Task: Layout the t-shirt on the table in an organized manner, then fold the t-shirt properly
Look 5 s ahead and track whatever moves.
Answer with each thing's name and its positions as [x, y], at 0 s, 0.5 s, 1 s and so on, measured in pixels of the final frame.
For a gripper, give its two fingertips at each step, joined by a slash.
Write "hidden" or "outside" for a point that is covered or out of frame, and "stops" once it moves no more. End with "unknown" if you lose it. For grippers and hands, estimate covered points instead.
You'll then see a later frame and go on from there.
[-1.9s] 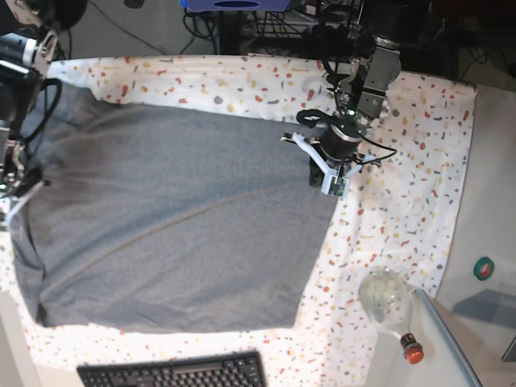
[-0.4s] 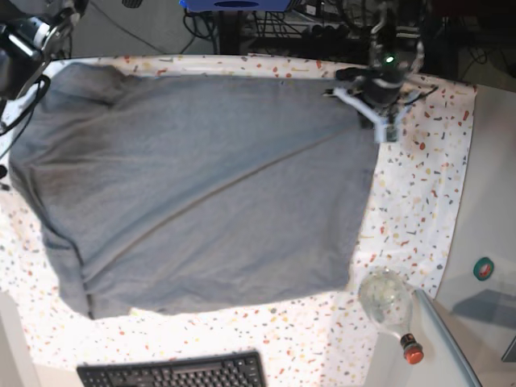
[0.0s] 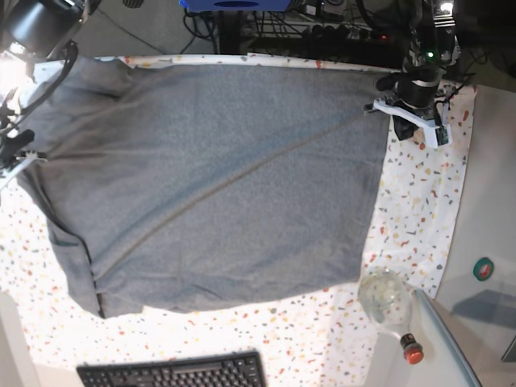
grey t-shirt: [203, 177] [203, 177] [189, 218] [187, 219] [185, 219] [182, 219] [181, 217] [181, 209] [181, 201] [181, 191] [181, 185]
robot's left gripper: [401, 135]/[401, 135] [362, 129]/[362, 129] [345, 197]/[345, 197] [346, 232]/[346, 232] [405, 142]/[372, 156] [376, 158]/[345, 172] [347, 159]/[346, 160] [354, 159]/[353, 160] [355, 155]/[354, 155] [372, 117]/[371, 117] [372, 94]/[371, 95]
robot's right gripper: [5, 176]/[5, 176] [41, 151]/[41, 151] [39, 208]/[38, 208] [1, 231]/[1, 231] [34, 196]/[20, 195] [4, 176]/outside [20, 143]/outside [43, 146]/[22, 140] [29, 119]/[28, 119] [10, 100]/[9, 100] [3, 84]/[2, 84]

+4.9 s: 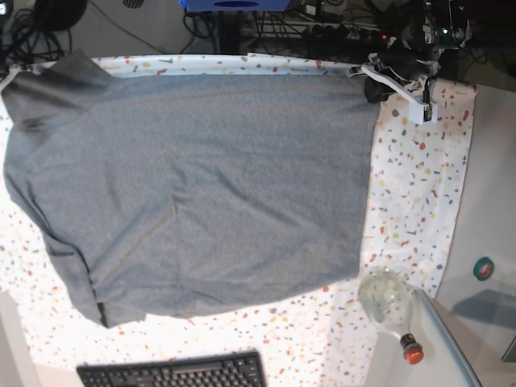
grey t-shirt: [181, 185] [181, 185] [182, 179] [171, 241] [160, 308] [133, 335] [185, 287] [212, 263] [212, 259] [200, 234] [197, 226]
robot's left gripper: [372, 97]/[371, 97] [371, 107]/[370, 107] [373, 93]/[372, 93] [319, 294]/[317, 294] outside [285, 362]/[284, 362] [326, 168]/[325, 168] [359, 152]/[358, 152] [359, 150]/[358, 150] [358, 150]/[357, 150] [362, 153]/[361, 154]
robot's right gripper: [1, 88]/[0, 88] [1, 91]/outside [3, 78]/[2, 78] [1, 261]/[1, 261] outside outside [32, 231]/[32, 230] [62, 242]/[44, 231] [75, 219]/[75, 219] [57, 170]/[56, 170] [34, 187]/[34, 187]

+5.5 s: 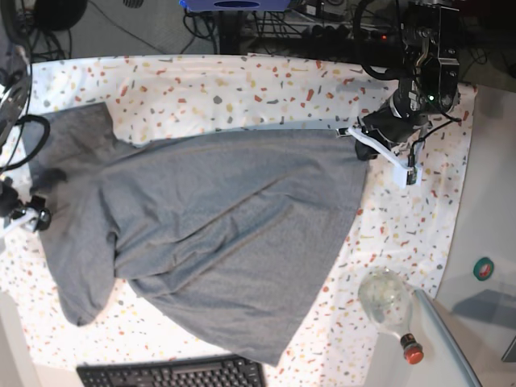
grey t-shirt: [197, 223] [197, 223] [196, 219] [187, 204] [181, 189] [176, 186] [179, 183] [179, 183] [180, 182] [177, 184] [174, 221]
robot's left gripper: [362, 154]/[361, 154] [363, 152]/[361, 152] [361, 152]/[360, 153] [356, 149]/[355, 149] [366, 119]/[364, 119] [363, 157]/[361, 157] [360, 132]/[359, 132] [361, 131]/[359, 132] [359, 131]/[358, 131] [361, 131]/[359, 131] [348, 212]/[346, 211]
robot's right gripper: [43, 228]/[23, 218] [43, 210]/[23, 199] [37, 195]/[36, 195] [16, 145]/[15, 145] [2, 122]/[2, 122] [13, 141]/[12, 141] [27, 98]/[26, 98] [17, 143]/[1, 134] [29, 123]/[14, 116] [7, 134]/[5, 133] outside

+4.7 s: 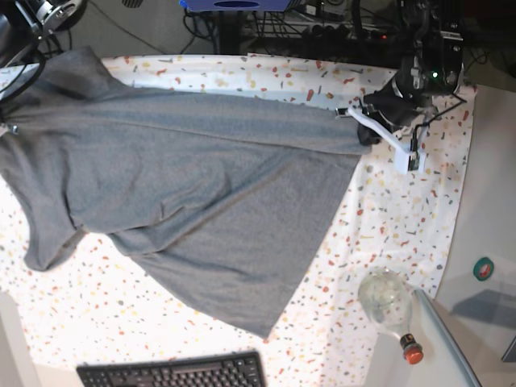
grey t-shirt: [175, 185] [170, 251] [115, 348] [100, 328] [147, 249] [158, 233] [159, 223] stops
robot's left gripper: [364, 139]/[362, 139] [338, 323]/[337, 323] outside outside [342, 193]/[341, 193] [342, 145]/[340, 145] [341, 124]/[339, 124] [353, 136]/[352, 136] [357, 139]/[356, 139] stops
robot's right gripper: outside outside outside outside outside [3, 149]/[2, 149] outside outside [13, 129]/[13, 129] [24, 176]/[24, 176] [58, 213]/[58, 213]

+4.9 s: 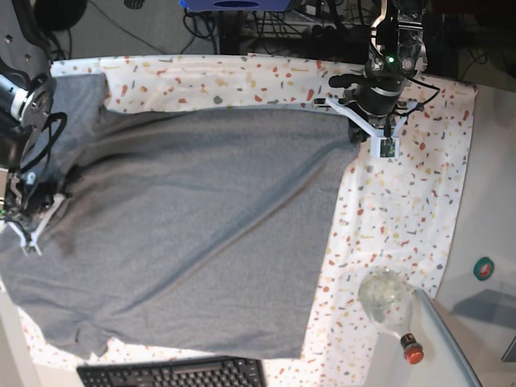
grey t-shirt: [160, 226] [161, 226] [164, 226] [164, 226] [164, 226] [160, 220] [160, 212] [164, 202] [166, 197] [161, 206] [162, 224]
robot's left gripper: [358, 137]/[356, 137] [358, 137]/[356, 137] [358, 139]/[357, 139] [358, 137]/[357, 137] [359, 138]/[357, 138] [359, 137]/[357, 137] [358, 130]/[357, 130] [357, 102]/[355, 102] [358, 105]/[357, 104] [352, 145]/[350, 145] [351, 174]/[350, 174]
robot's right gripper: [54, 210]/[54, 210] [20, 235]/[20, 235] [27, 172]/outside [44, 157]/[15, 151] [51, 151]/[27, 149] [45, 150]/[44, 150] [16, 117]/[15, 117] [9, 99]/[8, 99] [9, 97]/[8, 97] [13, 123]/[11, 123] [25, 183]/[23, 183]

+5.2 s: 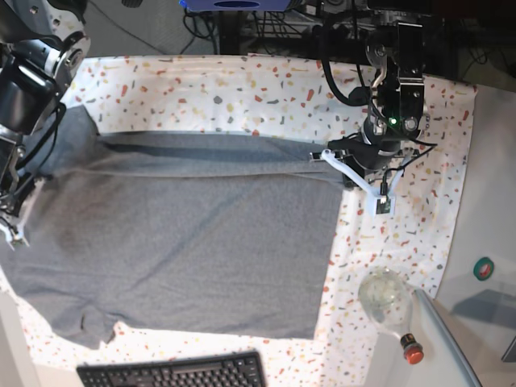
robot's left gripper: [351, 180]/[350, 180] [352, 187]/[350, 188] [347, 199]/[346, 199] [349, 199]/[347, 199] [355, 195]/[341, 198] [421, 182]/[374, 196] [433, 136]/[412, 144] [410, 129]/[409, 129] [398, 119]/[383, 122] [379, 146]/[358, 154] [364, 153]/[335, 167]
robot's right gripper: [26, 195]/[25, 195] [36, 209]/[35, 209] [43, 209]/[42, 210] [43, 213]/[42, 213] [50, 213]/[36, 215] [34, 168]/[8, 168] [40, 159]/[38, 159] [34, 204]/[33, 204] [53, 236]/[21, 237] [33, 178]/outside [28, 160]/outside

